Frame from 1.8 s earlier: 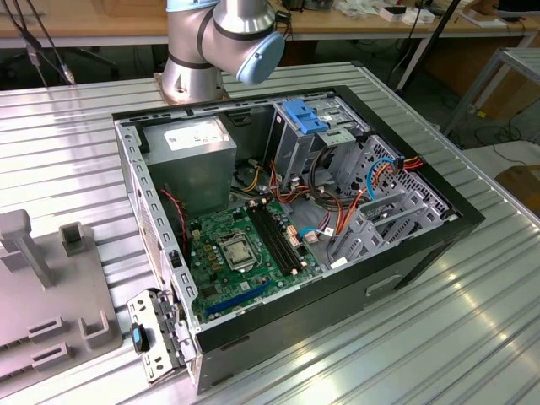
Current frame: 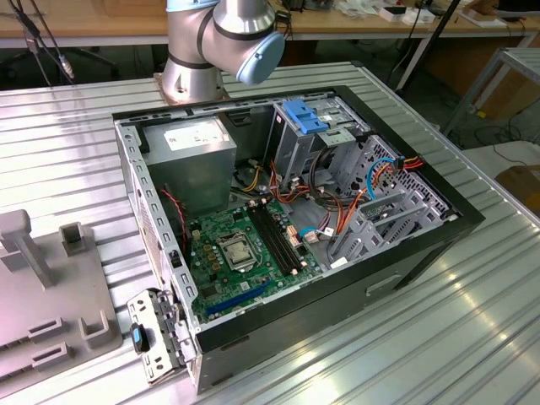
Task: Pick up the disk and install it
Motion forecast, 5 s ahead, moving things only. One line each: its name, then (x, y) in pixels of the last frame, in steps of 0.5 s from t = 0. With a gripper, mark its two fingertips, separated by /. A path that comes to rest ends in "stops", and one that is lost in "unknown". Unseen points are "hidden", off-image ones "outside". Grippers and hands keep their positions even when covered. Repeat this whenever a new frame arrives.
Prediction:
hard disk in blue caddy: hidden hidden hidden hidden (4, 123) (7, 113) (11, 102) (14, 92) (19, 83) (25, 77) (32, 74)

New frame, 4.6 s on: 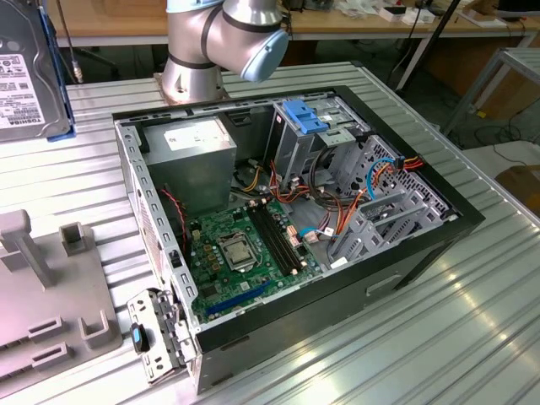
hard disk in blue caddy: (26, 76) (34, 73) (41, 71) (46, 71) (53, 70) (63, 70) (74, 69) (92, 68) (111, 67) (128, 65) (143, 65)
gripper: outside outside outside outside outside (17, 18)/(19, 34) (36, 18)/(39, 33) (56, 18)/(60, 33) (76, 18)/(80, 32) (102, 17)/(107, 31) (120, 17)/(126, 31)

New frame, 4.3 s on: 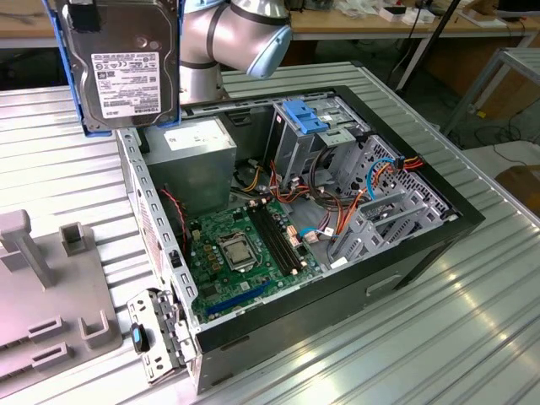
hard disk in blue caddy: (121, 66) (137, 65) (153, 64) (169, 63) (185, 62) (194, 65) (209, 67) (223, 69) (236, 69) (243, 74) (246, 77)
gripper: (90, 17)/(95, 32) (113, 17)/(118, 31) (130, 17)/(136, 31) (147, 17)/(154, 30) (162, 17)/(169, 30) (170, 22)/(178, 35) (180, 28)/(188, 41) (206, 28)/(215, 41) (216, 30)/(225, 43) (221, 35)/(231, 48) (227, 40)/(237, 54)

